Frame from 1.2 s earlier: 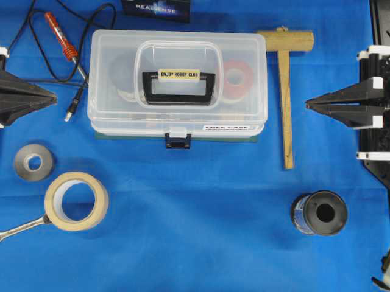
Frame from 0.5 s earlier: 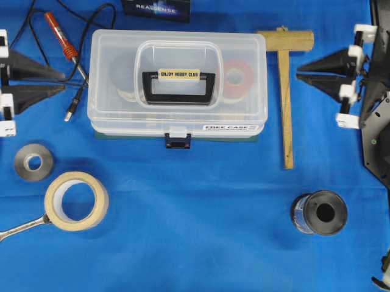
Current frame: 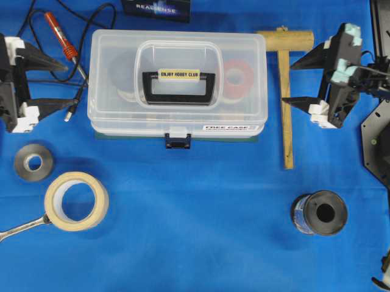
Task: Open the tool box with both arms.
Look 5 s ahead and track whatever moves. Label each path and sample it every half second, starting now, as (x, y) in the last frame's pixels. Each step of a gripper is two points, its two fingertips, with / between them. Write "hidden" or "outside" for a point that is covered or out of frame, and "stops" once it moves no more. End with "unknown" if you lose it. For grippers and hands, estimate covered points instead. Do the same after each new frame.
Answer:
clear plastic tool box lid: (178, 78) (178, 78) (178, 78) (178, 74) (177, 65) (177, 52) (177, 37) (177, 21) (178, 14) (180, 9) (180, 6)
robot's left gripper: (66, 64)/(76, 104) (80, 61)/(91, 101) (84, 60)/(95, 99) (82, 55)/(93, 95) (74, 33)/(88, 74) (70, 22)/(87, 63) (64, 3)/(85, 43) outside/(84, 20) outside/(89, 0) outside outside
robot's right gripper: (283, 101)/(295, 64) (267, 96)/(280, 59) (263, 95)/(275, 57) (262, 90)/(275, 52) (268, 78)/(282, 37) (269, 70)/(285, 30) (270, 52)/(289, 13) (269, 30)/outside (269, 9)/outside outside outside

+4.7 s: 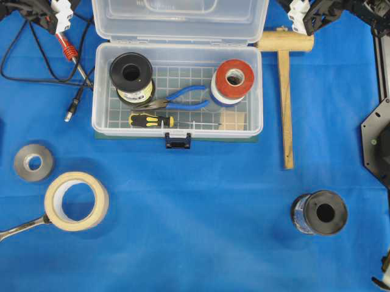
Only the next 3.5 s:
robot's left gripper: outside outside outside outside/(75, 11) (83, 46)/(94, 89) (86, 89)/(86, 135) (50, 94)/(47, 141) (47, 96)/(43, 142)
robot's right gripper: outside outside outside (286, 13)/outside (260, 105)/(269, 63) (269, 140)/(270, 96) (310, 140)/(311, 95) (313, 142)/(314, 99)

